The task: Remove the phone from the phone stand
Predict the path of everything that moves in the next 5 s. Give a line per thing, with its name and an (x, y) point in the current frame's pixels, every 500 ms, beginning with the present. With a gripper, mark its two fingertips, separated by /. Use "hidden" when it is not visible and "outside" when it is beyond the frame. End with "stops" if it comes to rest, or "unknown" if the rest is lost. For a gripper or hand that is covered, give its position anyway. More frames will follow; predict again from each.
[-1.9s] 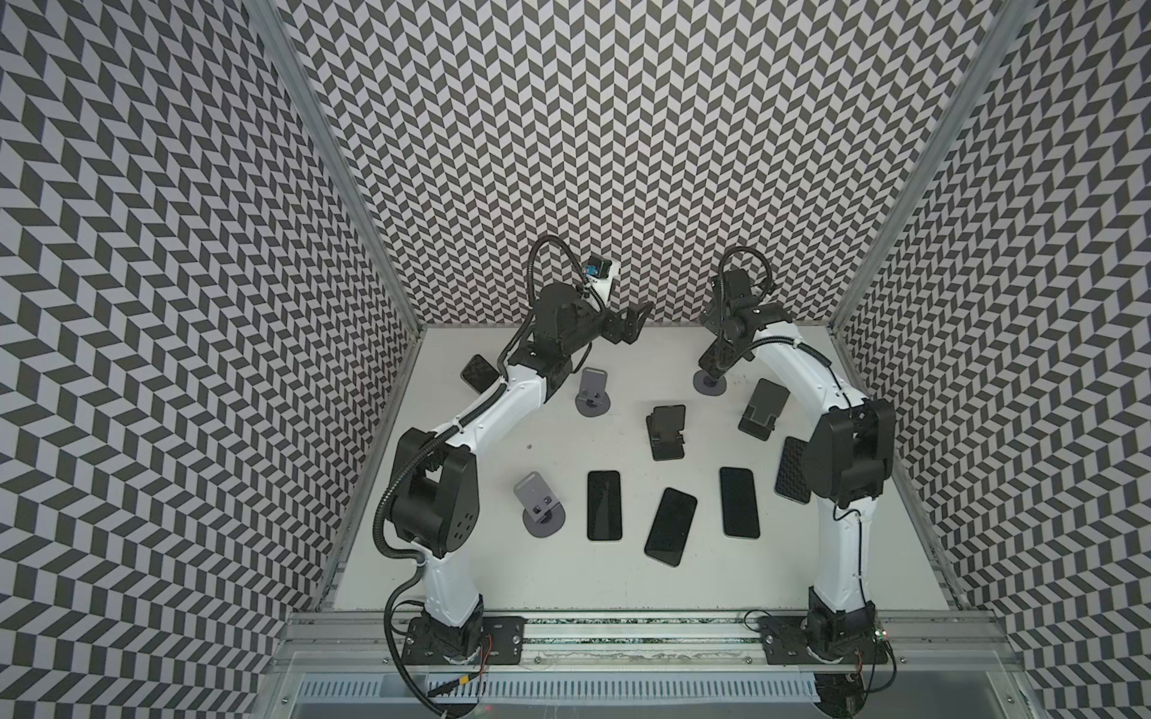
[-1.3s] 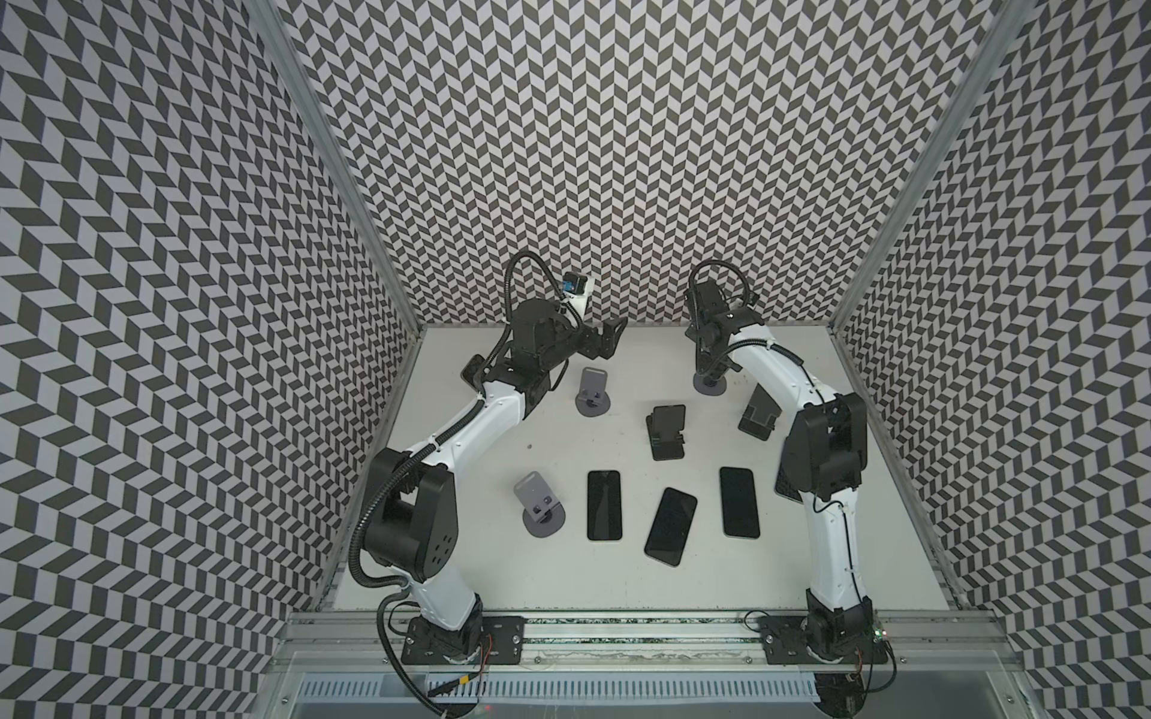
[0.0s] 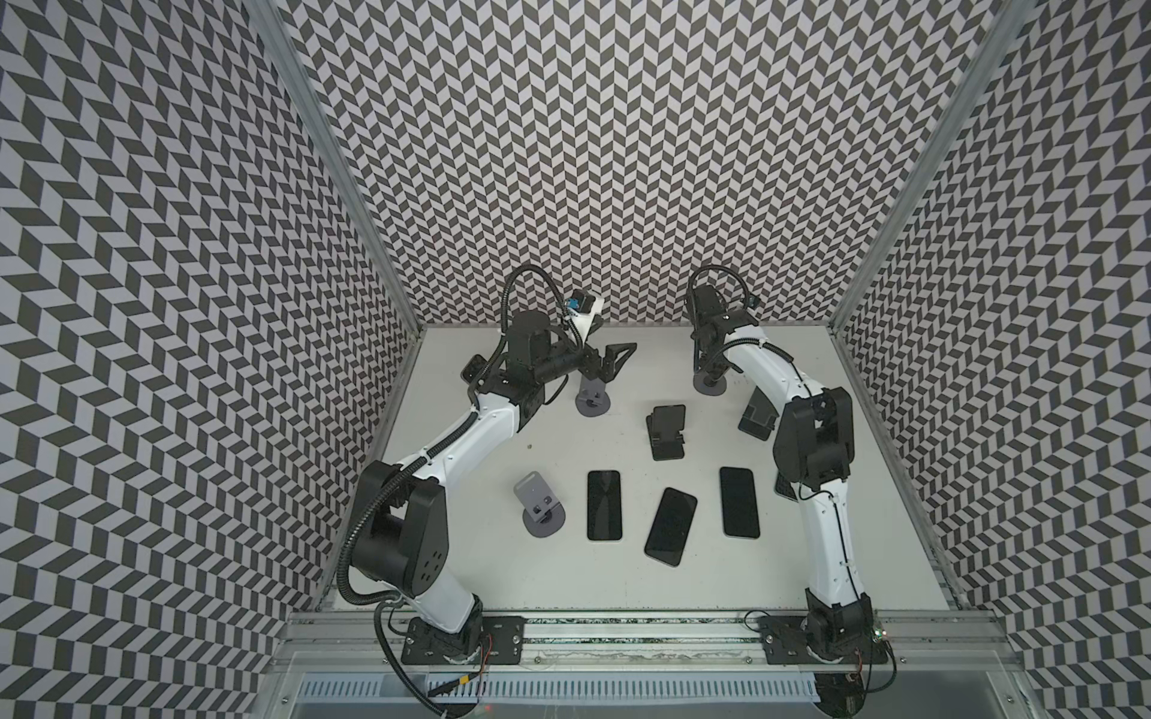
black smartphone: (718, 356) (718, 356) (718, 356) (718, 356) (718, 356) (718, 354) (719, 348) (718, 336) (716, 325) (701, 318) (666, 345)
robot's left gripper: (605, 322)/(636, 346) (605, 322)/(636, 346) (605, 323)/(636, 346) (605, 323)/(636, 347) (605, 324)/(636, 347) (605, 324)/(636, 347) (606, 325)/(637, 348) (606, 322)/(637, 345) (604, 315)/(636, 335) (577, 307)/(615, 318) (523, 340)/(568, 343)
robot's right gripper: (716, 331)/(749, 356) (717, 333)/(749, 356) (718, 332)/(746, 351) (720, 333)/(748, 352) (721, 335)/(745, 352) (724, 338)/(748, 354) (725, 334)/(750, 349) (724, 315)/(751, 330) (715, 304)/(743, 316) (699, 299)/(727, 310) (648, 322)/(678, 328)

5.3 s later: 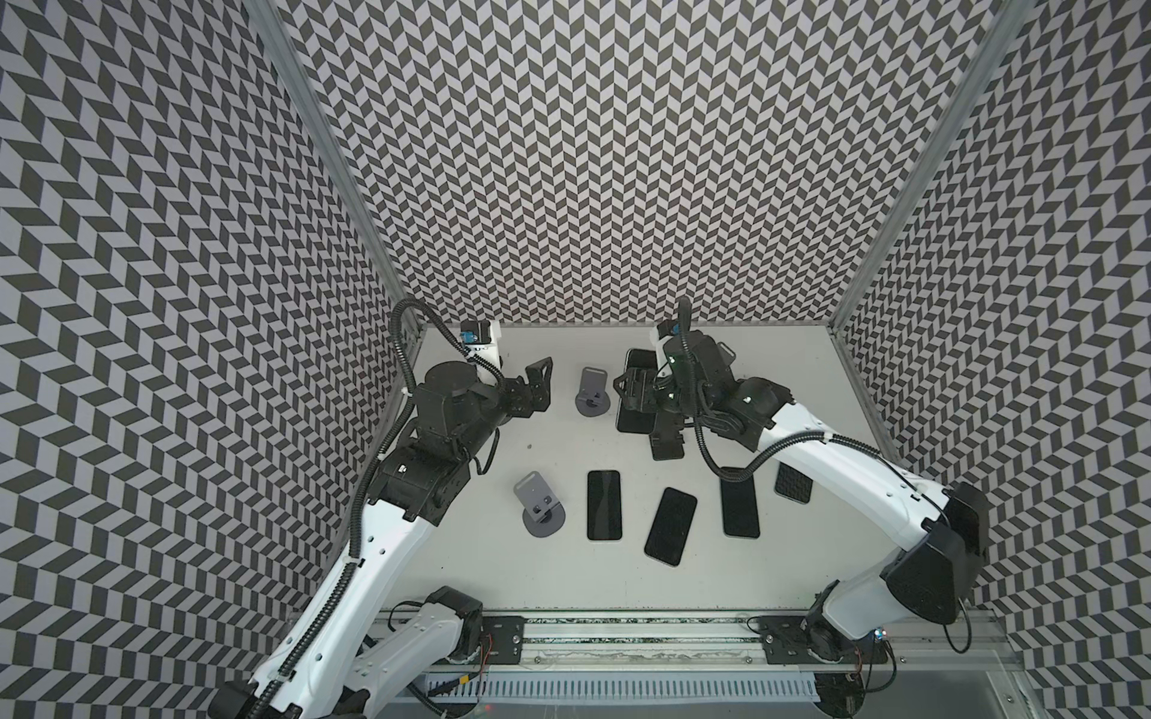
black smartphone: (637, 390) (601, 408) (578, 419) (570, 431) (570, 434) (566, 444) (563, 449) stops
robot's left gripper: (504, 360)/(551, 361) (500, 372)/(546, 372) (495, 380)/(542, 378) (495, 380)/(542, 377) (491, 379)/(538, 375) (488, 381)/(535, 376) (483, 381)/(531, 376) (479, 381)/(527, 376) (477, 381)/(526, 375) (470, 379)/(520, 373) (468, 364)/(514, 346)
robot's right gripper: (618, 381)/(649, 383) (576, 403)/(606, 401) (555, 414)/(583, 411) (551, 429)/(578, 425) (551, 433)/(578, 428) (547, 442)/(575, 436) (545, 445)/(573, 439) (543, 447)/(575, 441) (542, 447)/(575, 440) (537, 428)/(572, 422) (574, 351)/(609, 352)

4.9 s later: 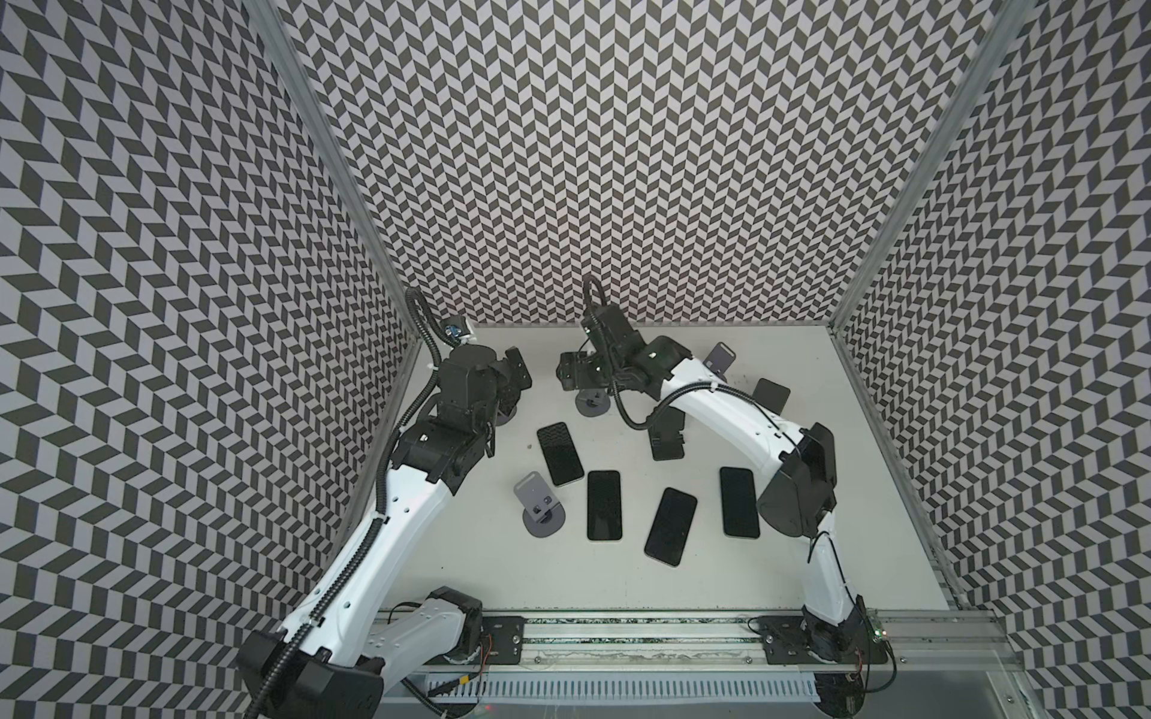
robot's left gripper: (465, 365)/(514, 350) (480, 377)/(516, 348) (492, 391)/(521, 359) (491, 394)/(519, 361) (489, 394)/(517, 360) (487, 392)/(515, 359) (483, 382)/(511, 348) (483, 387)/(508, 353) (478, 390)/(501, 355) stops
robot's right gripper: (560, 370)/(595, 369) (613, 332)/(645, 334) (613, 354)/(642, 357) (609, 346)/(635, 349) (596, 356)/(621, 358) (591, 352)/(616, 354) stops

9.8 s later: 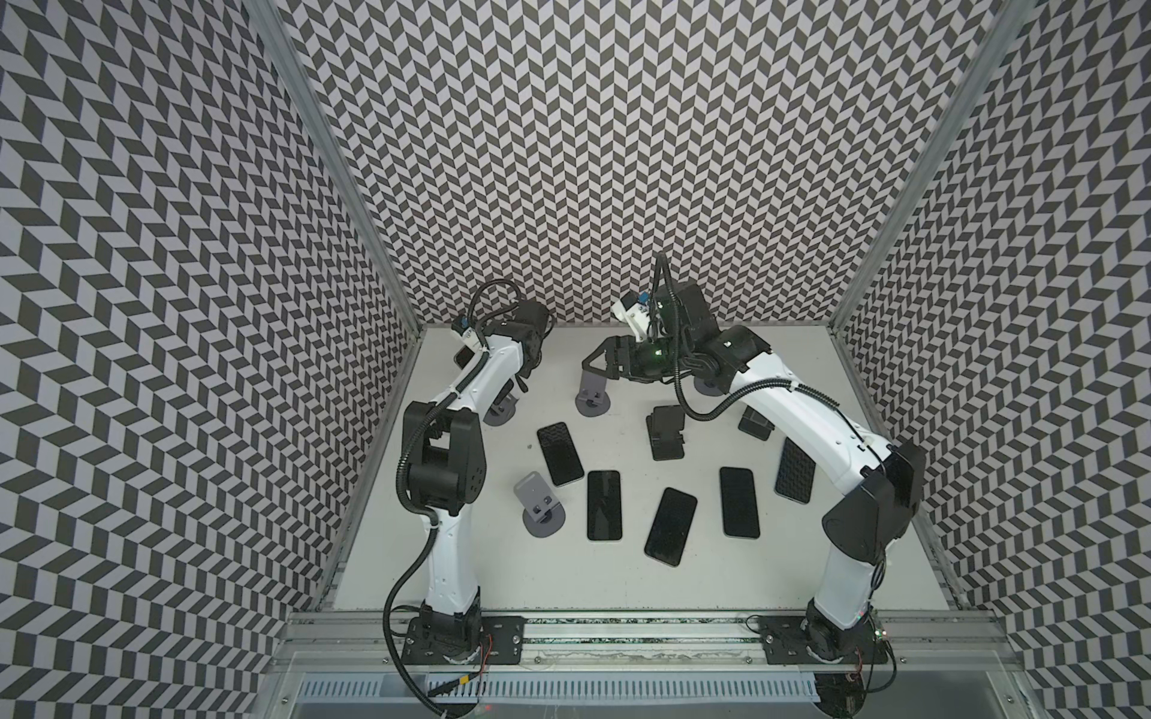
robot's left gripper: (466, 377)/(486, 356) (463, 364)/(485, 342) (465, 359)/(488, 338) (469, 358)/(494, 338) (461, 354)/(490, 335) (458, 363)/(490, 346) (457, 374)/(491, 358) (457, 382)/(492, 370) (465, 390)/(502, 382) (466, 398)/(503, 394) (466, 420)/(501, 419)
robot's right gripper: (583, 365)/(606, 369) (582, 366)/(605, 370) (581, 370)/(605, 373) (583, 371)/(607, 374) (588, 381)/(612, 384) (588, 382)/(612, 385) (583, 388)/(606, 390) (574, 397)/(598, 398) (570, 400)/(594, 401) stops

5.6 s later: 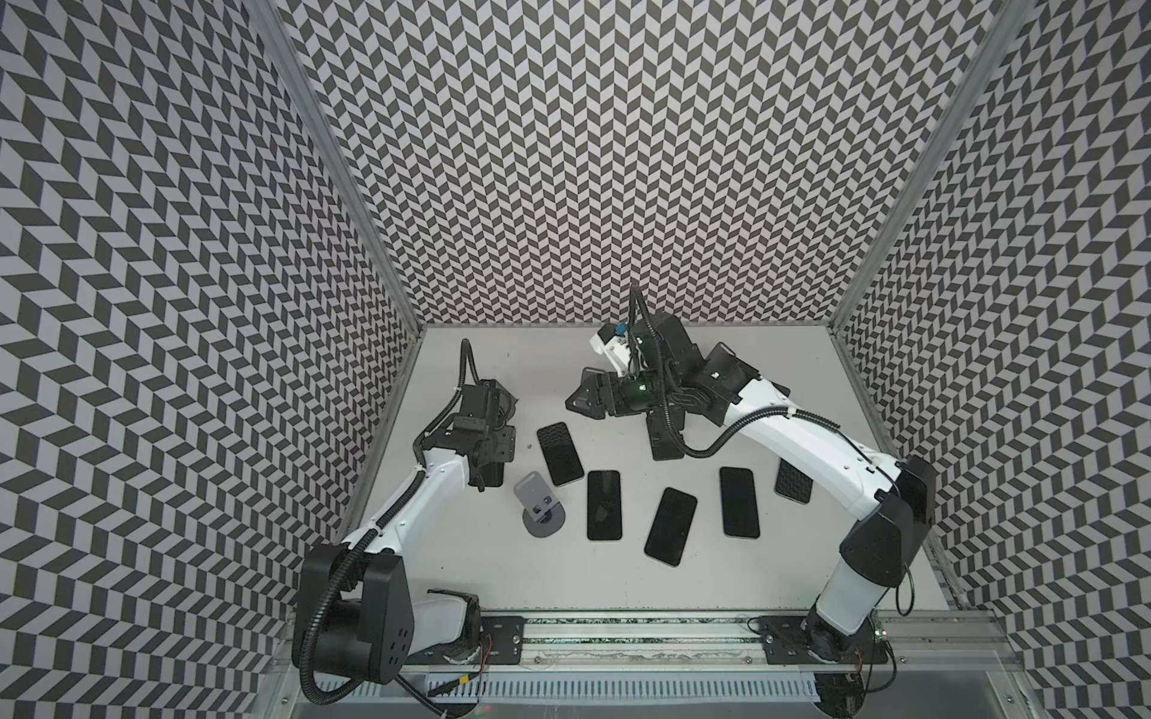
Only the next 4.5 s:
black smartphone: (487, 458) (486, 466) (487, 473) (488, 477) (491, 479) stops
robot's left gripper: (471, 438)/(504, 440) (472, 445)/(504, 450) (475, 456)/(506, 461) (478, 460)/(508, 465) (481, 461)/(511, 467) (484, 464)/(514, 470) stops

